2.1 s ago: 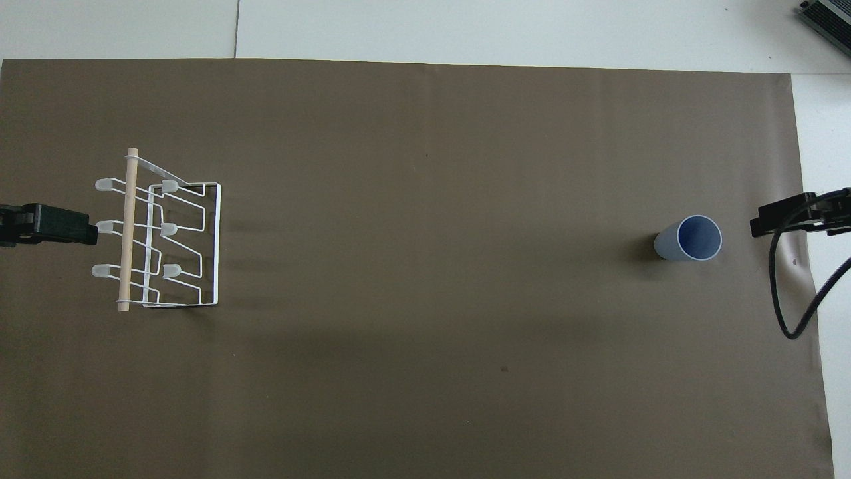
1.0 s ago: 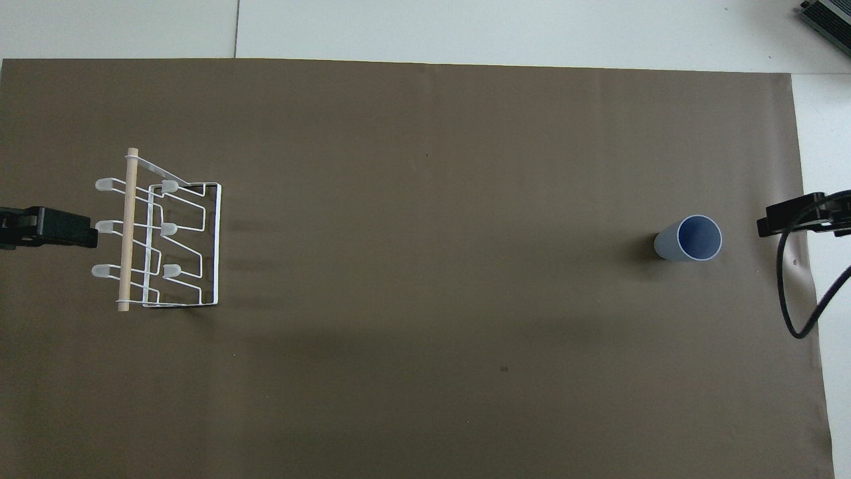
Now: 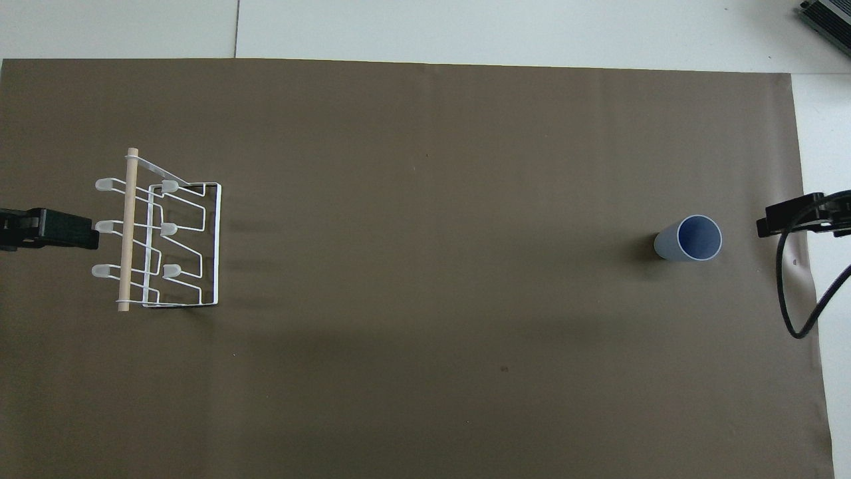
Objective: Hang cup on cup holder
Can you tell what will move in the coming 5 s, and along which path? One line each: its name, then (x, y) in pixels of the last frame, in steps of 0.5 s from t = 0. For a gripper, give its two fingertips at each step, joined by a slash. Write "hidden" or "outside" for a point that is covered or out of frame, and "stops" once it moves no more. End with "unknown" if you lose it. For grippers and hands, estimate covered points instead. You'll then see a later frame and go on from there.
robot's left gripper: (89, 239)/(11, 241) (91, 242)/(13, 244) (92, 243)/(14, 245) (93, 245)/(16, 247) (94, 249)/(17, 251) (98, 250)/(21, 252) stops
robot's right gripper: (836, 228)/(765, 228) (833, 224)/(762, 224) (836, 224)/(766, 223) (809, 205)/(743, 204) (752, 216)/(695, 216) (725, 224)/(672, 224) (706, 240)/(656, 241) (695, 244)/(646, 245) (681, 245)/(653, 245) (669, 245)/(666, 245) (673, 245)/(670, 245)

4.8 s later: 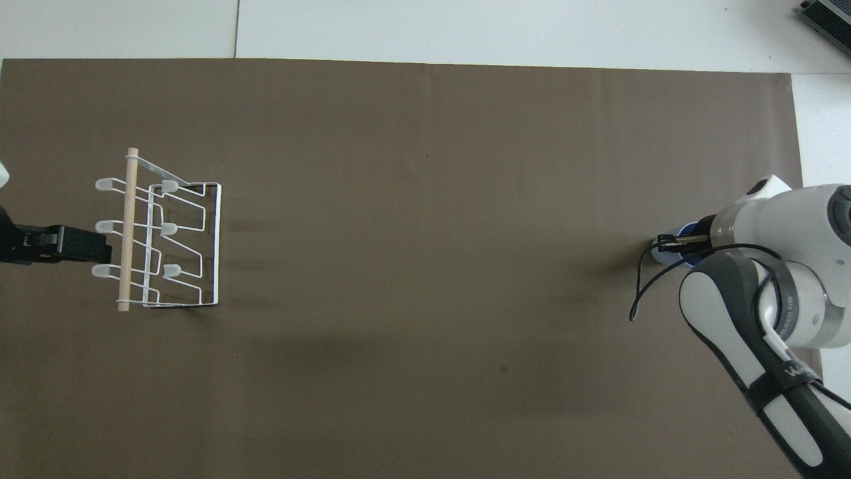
blue plastic cup: (685, 242) (685, 235) (638, 214) (605, 209) (468, 213) (377, 212) (354, 213) (317, 234) (308, 238) (308, 236) (313, 230)
robot's left gripper: (101, 253)/(25, 255) (104, 247)/(28, 250) (119, 227)/(61, 246) (150, 189)/(124, 237) (182, 180)/(184, 243) (201, 180)/(218, 249) (250, 171)/(269, 241) (268, 175)/(286, 246) (270, 176)/(288, 248) (269, 178)/(288, 253) (283, 190)/(296, 248)
robot's right gripper: (669, 245)/(666, 245) (670, 231)/(667, 231) (630, 209)/(627, 209) (554, 215)/(552, 215) (459, 210)/(457, 209) (365, 205)/(362, 204) (320, 216)/(316, 215) (299, 233)/(295, 233) (294, 234)/(290, 233) (295, 231)/(291, 230) (302, 223)/(299, 222)

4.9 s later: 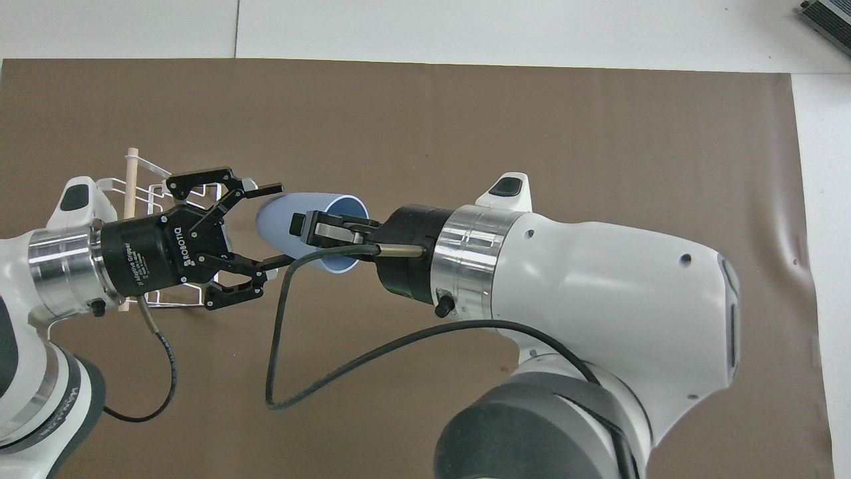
blue plastic cup: (312, 230) (314, 229) (315, 228) (304, 231) (273, 236) (229, 238) (192, 220) (161, 184) (150, 165) (156, 168) (162, 172)
robot's left gripper: (278, 185)/(294, 253) (283, 192)/(296, 247) (281, 189)/(294, 245) (281, 197)/(290, 251) (250, 198)/(252, 247) (208, 200)/(190, 239) (190, 199)/(150, 224) (148, 154)/(107, 174) (150, 143)/(107, 158) (156, 143)/(115, 157) (164, 152)/(125, 166)
robot's right gripper: (300, 226)/(296, 225) (302, 224)/(298, 223) (305, 233)/(288, 229) (328, 241)/(271, 229) (349, 230)/(285, 213) (423, 178)/(365, 157) (530, 133)/(471, 124) (620, 143)/(560, 156) (705, 193)/(643, 203) (757, 225)/(686, 238) (791, 232)/(719, 241)

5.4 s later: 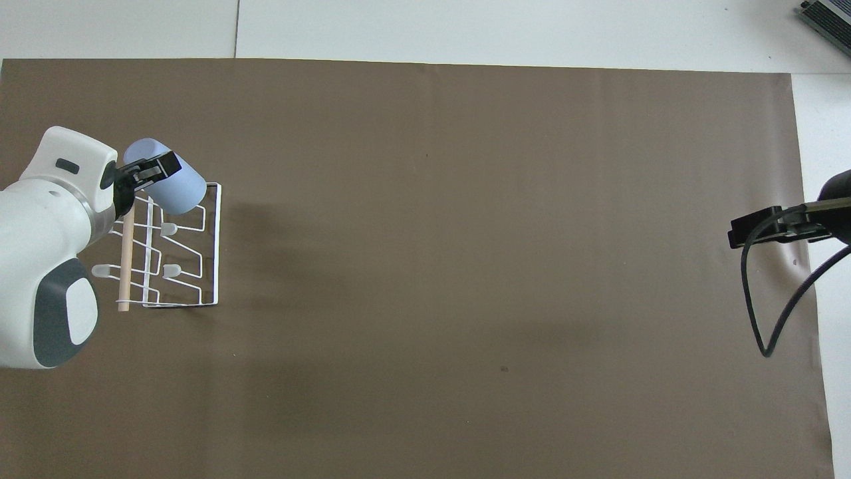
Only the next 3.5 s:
blue plastic cup: (166, 176) (183, 193) stops
robot's left gripper: (167, 156)/(128, 170) (164, 151)/(107, 166) (130, 161)/(58, 168) (105, 201)/(26, 196) (109, 209)/(33, 208) (93, 218)/(14, 217) stops

